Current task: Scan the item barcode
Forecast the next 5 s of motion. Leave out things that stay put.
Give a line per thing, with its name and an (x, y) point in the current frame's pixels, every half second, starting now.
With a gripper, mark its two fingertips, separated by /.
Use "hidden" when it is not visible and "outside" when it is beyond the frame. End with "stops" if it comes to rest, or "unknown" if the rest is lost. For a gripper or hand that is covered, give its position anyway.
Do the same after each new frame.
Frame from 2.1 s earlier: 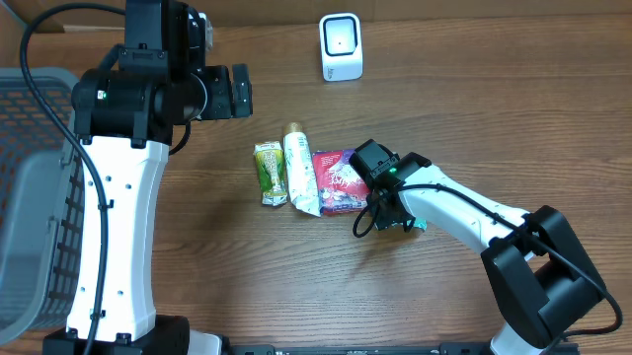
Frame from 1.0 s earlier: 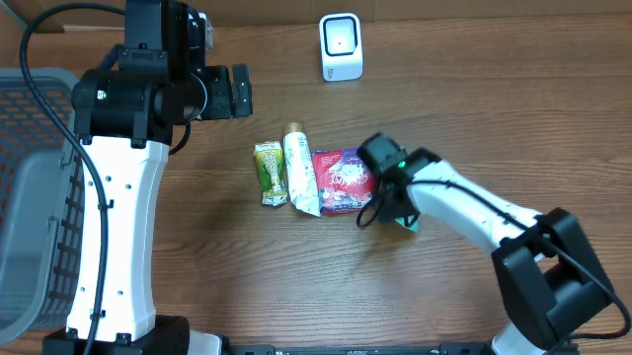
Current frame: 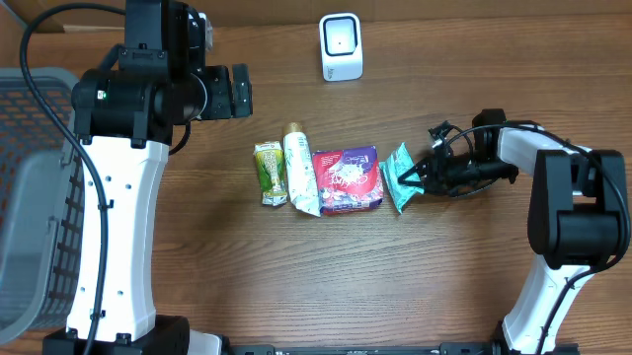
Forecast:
teal wipes packet: (401, 177) (414, 163) (419, 154) (414, 153) (410, 152) (422, 150) (427, 150) (422, 148) (413, 131) (402, 106) (403, 63)
right gripper: (398, 179)/(402, 182) (421, 148)/(428, 151) (431, 135)/(439, 138) (429, 143)/(435, 146) (427, 149)/(431, 152) (434, 140)/(440, 145) (435, 145)/(442, 150) (432, 148)/(437, 153) (426, 129)/(430, 132) (418, 101)/(422, 104) (414, 65)/(417, 69)

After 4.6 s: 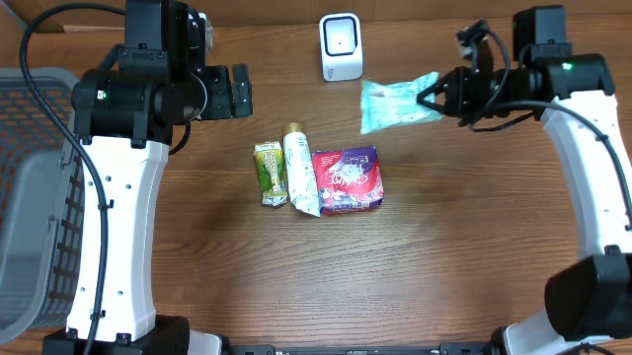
teal wipes packet: (401, 103) (403, 56) (405, 29) hidden (349, 7) (347, 15) (346, 21) (370, 39) (430, 79) (490, 118) (508, 139)
right gripper: (417, 98)/(421, 101) (414, 60)/(417, 64) (394, 28)/(397, 31) (355, 8)/(360, 8) (345, 9)/(350, 9) (344, 9)/(349, 9) (345, 13)/(350, 13) (374, 34)/(378, 34) (441, 74)/(445, 76) (509, 114)/(512, 118) (470, 132)/(474, 138)

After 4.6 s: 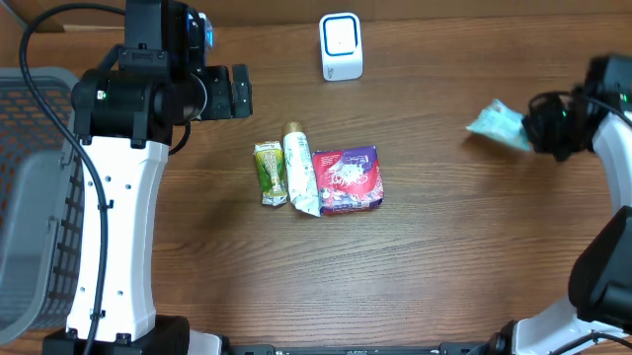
teal wipes packet: (502, 126) (510, 142) (517, 157) (525, 173) (525, 173) (525, 173) (525, 173) hidden hidden (525, 173) (525, 173)
pink and purple liner pack: (348, 180) (348, 180) (348, 180) (348, 180) (348, 180) (347, 180) (347, 180) (346, 138) (347, 131) (347, 134) (350, 136)
right gripper: (522, 122)/(525, 126) (457, 134)/(462, 141) (391, 146)/(398, 156) (325, 158)/(334, 171) (321, 190)/(350, 198) (331, 198)/(345, 204) (338, 194)/(346, 198) (347, 133)/(354, 137) (355, 131)/(365, 137) (357, 146)/(370, 153) (351, 155)/(361, 161)

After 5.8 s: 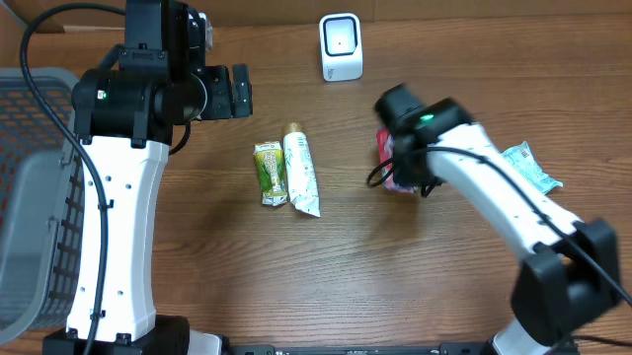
pink and purple liner pack: (402, 160) (411, 166) (387, 178) (361, 190) (359, 191) (359, 191) (359, 191) (359, 192) (357, 198) (358, 197) (373, 150)
right gripper: (413, 186)/(425, 193) (409, 199)/(417, 203) (372, 197)/(391, 202) (333, 193)/(363, 200) (372, 160)/(387, 168) (366, 170)/(383, 176) (363, 151)/(380, 168) (362, 175)/(380, 180) (360, 180)/(374, 186) (367, 181)/(374, 185) (387, 138)/(394, 144)

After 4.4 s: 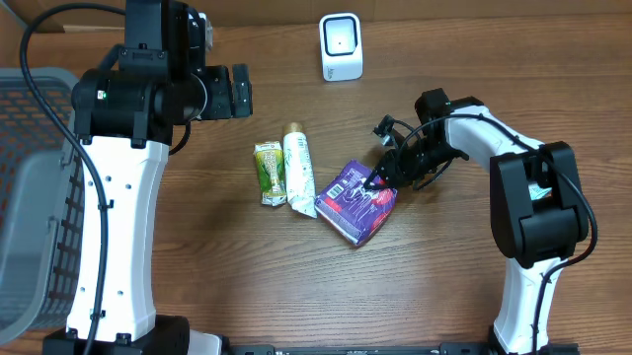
pink and purple liner pack: (355, 203) (371, 156) (387, 109) (394, 66) (372, 43) (381, 11) (364, 13) (375, 10) (366, 11) (360, 11) (368, 10)
right gripper: (364, 186)/(371, 190) (385, 144)/(391, 149) (405, 101)/(411, 108) (413, 64)/(418, 71) (372, 49)/(377, 53) (373, 10)/(379, 12) (358, 11)/(363, 14) (369, 6)/(374, 8) (361, 7)/(365, 10) (355, 8)/(360, 11) (363, 8)/(369, 11)

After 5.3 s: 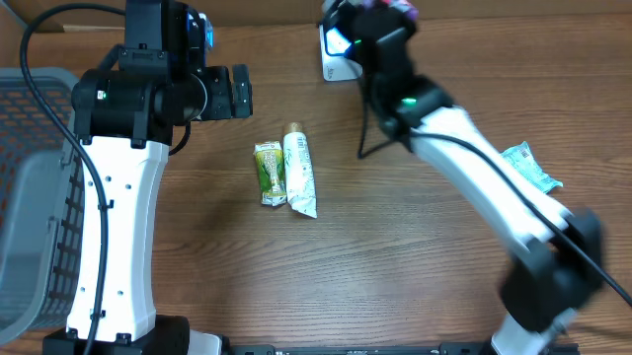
pink and purple liner pack: (381, 8) (434, 62) (486, 116) (505, 141) (510, 143) stops
white tube with gold cap: (299, 171) (299, 171) (299, 171) (299, 171) (299, 171) (299, 171) (299, 171) (298, 171) (298, 171) (312, 171) (326, 171)
right gripper: (375, 6)/(381, 9) (428, 63)/(434, 66) (481, 120)/(486, 124) (501, 137)/(512, 149) (413, 124)/(425, 141) (331, 138)/(343, 151) (309, 165)/(322, 171) (301, 177)/(315, 182) (300, 182)/(313, 187) (312, 181)/(324, 186) (324, 180)/(335, 185)

